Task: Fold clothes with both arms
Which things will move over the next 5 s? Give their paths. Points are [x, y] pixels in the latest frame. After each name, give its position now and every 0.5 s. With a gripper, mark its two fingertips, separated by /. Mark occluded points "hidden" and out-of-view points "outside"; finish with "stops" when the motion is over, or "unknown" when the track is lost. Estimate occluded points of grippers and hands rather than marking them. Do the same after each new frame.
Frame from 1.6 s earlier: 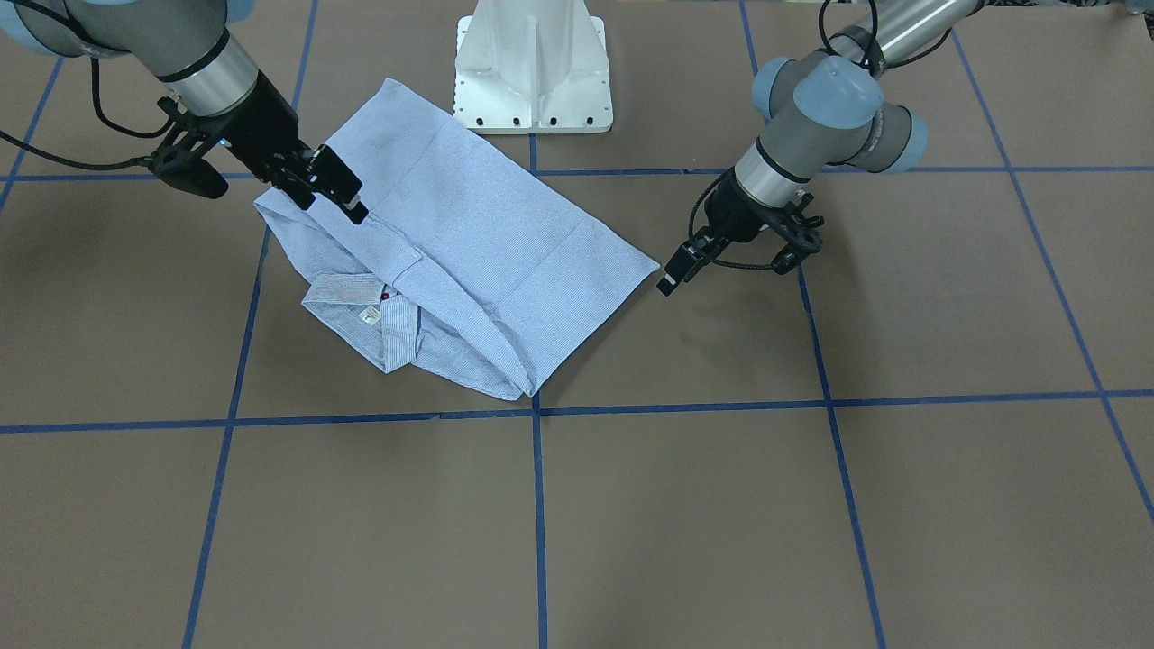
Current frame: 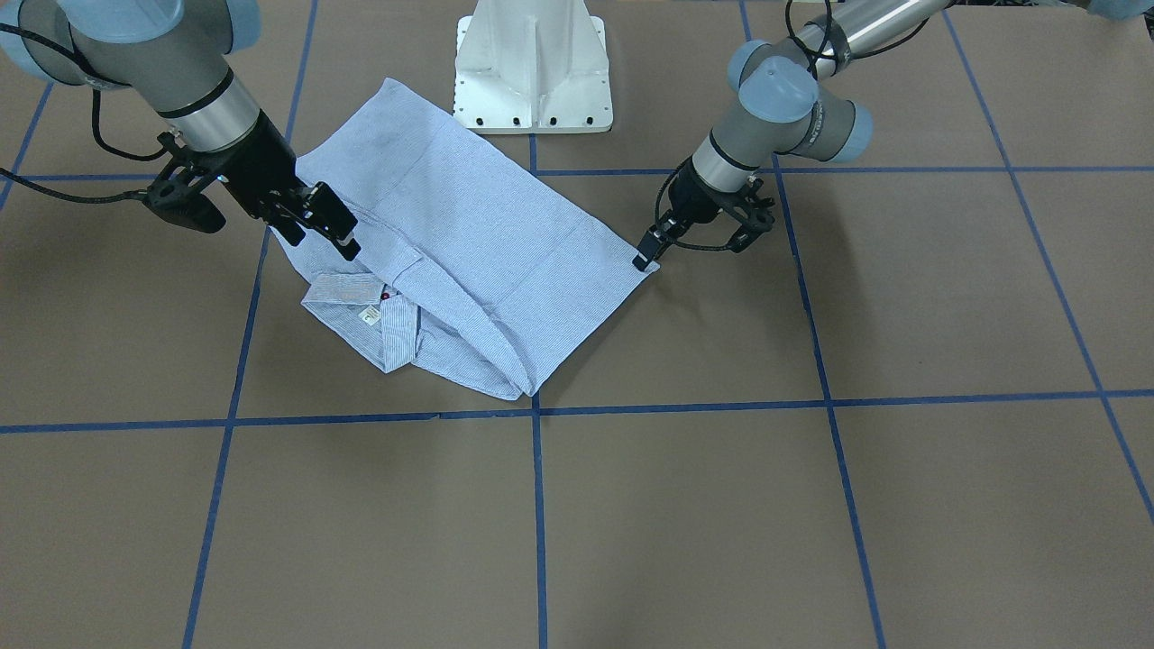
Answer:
light blue striped shirt: [451, 247] [452, 247] [473, 261] [510, 298] [551, 342] [573, 366] stops
robot's left gripper: [647, 260]/[636, 268] [634, 256]/[634, 256] [648, 271]/[648, 271] [713, 386]/[713, 386] [722, 502]/[721, 502] [714, 501]/[693, 511] [736, 429]/[715, 434] [770, 392]/[749, 392] [779, 382]/[758, 382] stops
robot's right gripper: [354, 258]/[303, 245] [353, 263]/[302, 249] [352, 264]/[301, 250] [354, 262]/[303, 248] [358, 264]/[307, 250] [410, 274]/[357, 261] [492, 248]/[435, 248] [515, 227]/[455, 237] [527, 227]/[472, 240] [516, 230]/[463, 243] [515, 223]/[464, 237]

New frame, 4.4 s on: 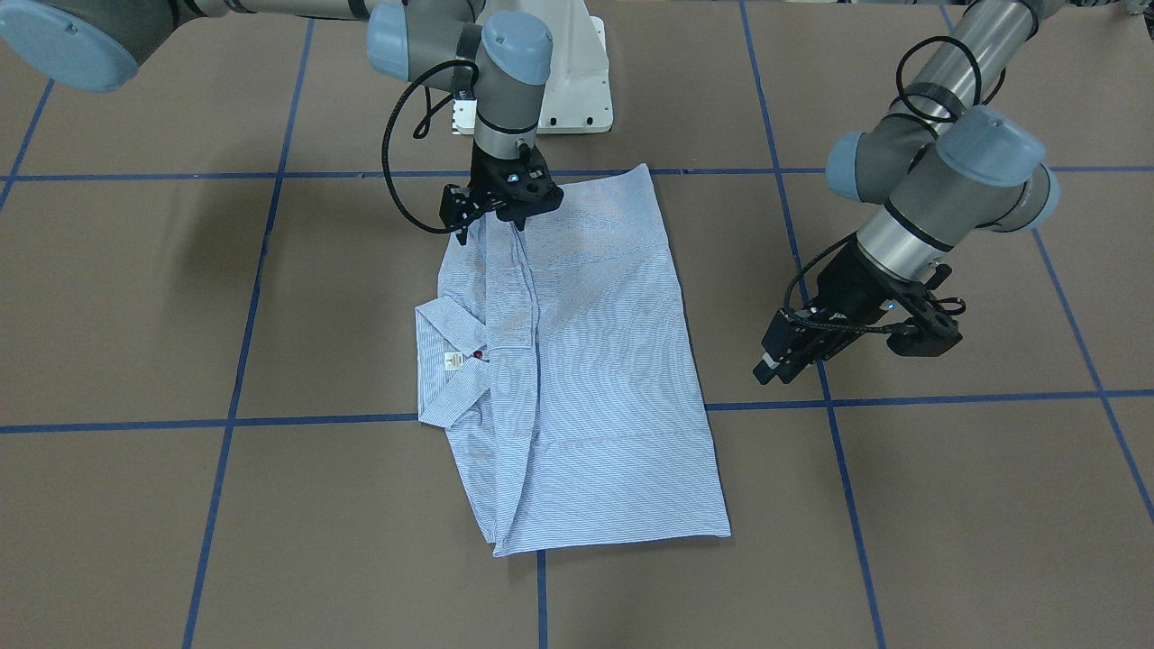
robot's left gripper: [779, 381]/[758, 381] [779, 380]/[758, 380] [779, 380]/[758, 380] [777, 378]/[756, 378] [776, 376]/[755, 376] [772, 368]/[751, 368] [773, 365]/[752, 365] [775, 363]/[753, 363] [775, 363]/[754, 363] [773, 357]/[751, 357] [773, 350]/[751, 350]
robot's right gripper: [518, 230]/[465, 244] [516, 224]/[464, 238] [501, 217]/[450, 231] [455, 206]/[403, 221] [406, 198]/[351, 212] [458, 201]/[404, 216] [508, 236]/[455, 250] [489, 261]/[435, 274] [426, 273]/[370, 288] [404, 268]/[345, 286] [474, 308]/[414, 325]

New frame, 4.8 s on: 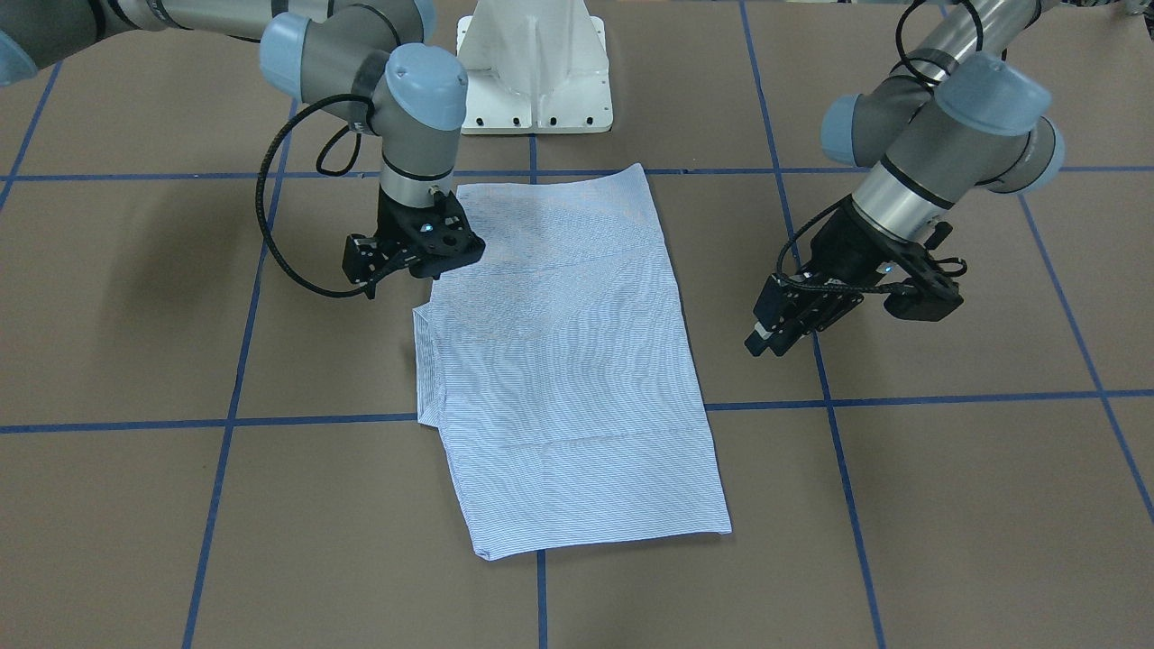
robot's right gripper: [449, 288]/[390, 306] [475, 335]/[414, 351] [453, 323]/[387, 331] [476, 266]/[417, 251] [479, 246]/[443, 223] [479, 234]/[448, 210] [477, 229]/[445, 205] [477, 227]/[449, 206] [479, 227]/[453, 206] stops

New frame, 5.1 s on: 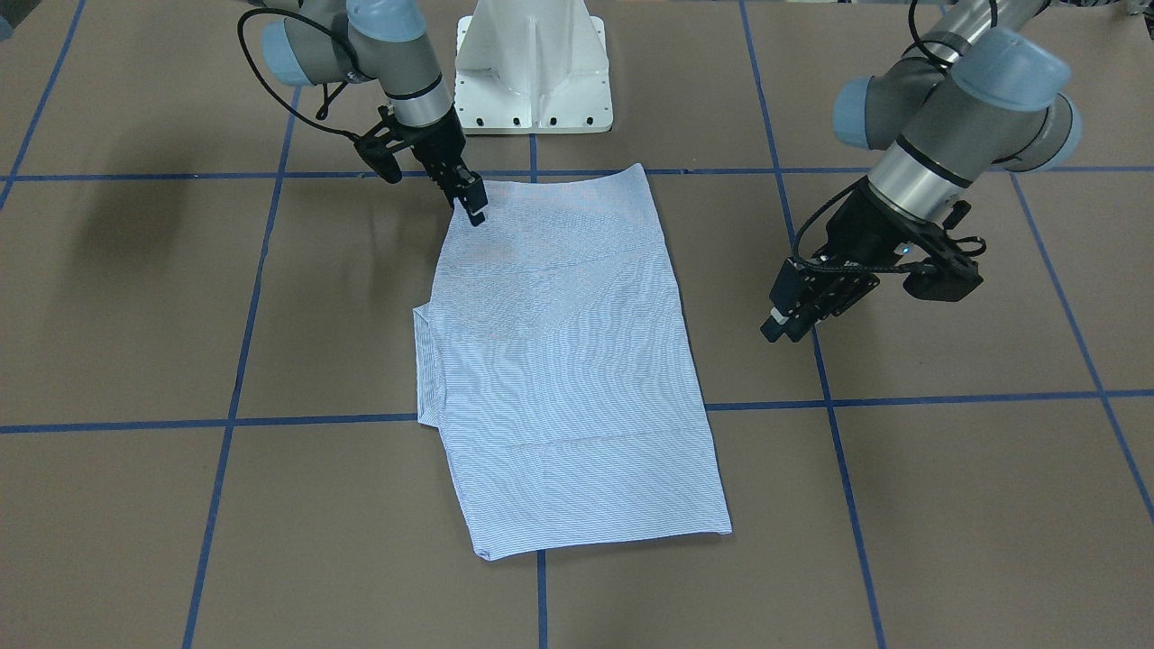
light blue striped shirt: [570, 366] [568, 364] [567, 361] [565, 359] [564, 357] [563, 354] [562, 353] [561, 352] [561, 340] stops
robot's left gripper: [788, 339]/[767, 339] [789, 337]/[768, 337] [790, 331]/[769, 332] [716, 253]/[700, 256] [667, 200]/[649, 204] [654, 185]/[635, 188] [645, 174]/[626, 178] [635, 172]/[623, 175] [625, 170]/[624, 171] [620, 135]/[620, 135] [630, 151]/[630, 151]
robot's right gripper: [479, 226]/[459, 209] [470, 220]/[469, 219] [468, 212]/[466, 212] [466, 206]/[465, 205] [467, 202]/[466, 201] [467, 199]/[466, 198] [466, 198]/[465, 197] [467, 197]/[465, 197] [467, 197]/[465, 196] [466, 176]/[465, 176] [463, 188]/[462, 187]

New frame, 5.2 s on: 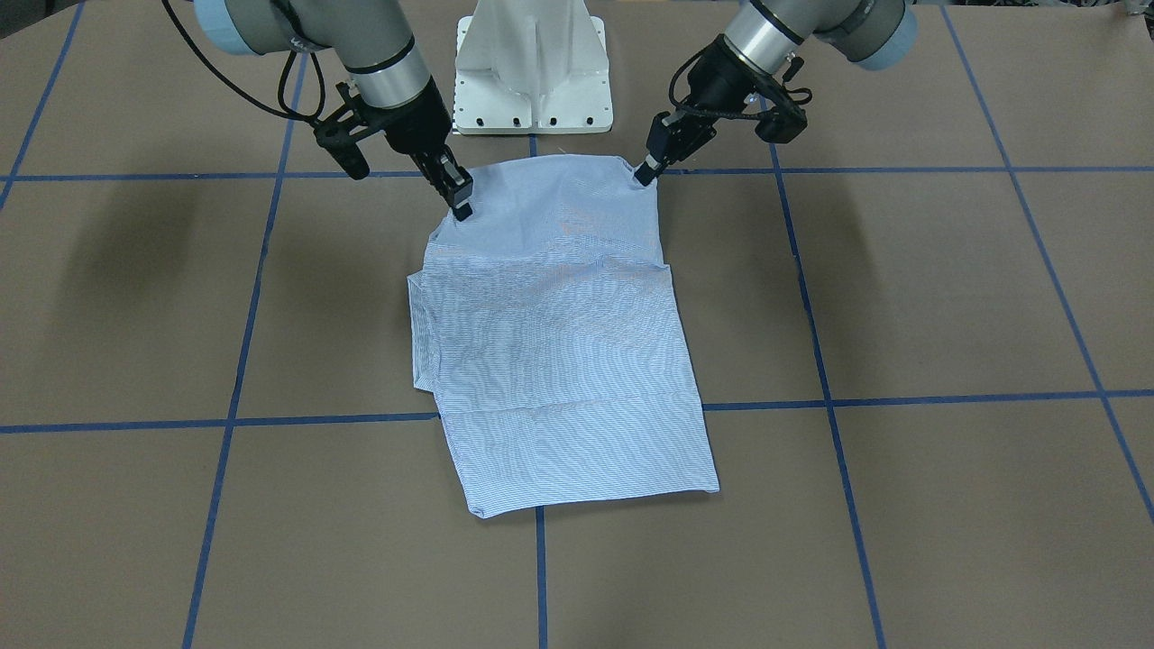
light blue striped shirt: [561, 341] [564, 370] [568, 399] [573, 411] [575, 417] [576, 422] [571, 435] [566, 445] stops
robot's left gripper: [639, 186]/[639, 186] [652, 265]/[652, 265] [680, 347]/[680, 347] [688, 402]/[687, 403] [687, 435]/[687, 436] [699, 465]/[698, 466] [711, 486]/[703, 492] [771, 513]/[751, 527] [892, 474]/[865, 476] [1086, 432]/[1051, 422] outside
robot's right gripper: [466, 220]/[465, 219] [477, 291]/[476, 289] [495, 362]/[494, 361] [486, 405]/[485, 403] [493, 431]/[492, 429] [484, 463]/[482, 461] [485, 499]/[478, 491] [471, 572]/[417, 518] [345, 587]/[276, 545] [126, 555]/[39, 539] outside

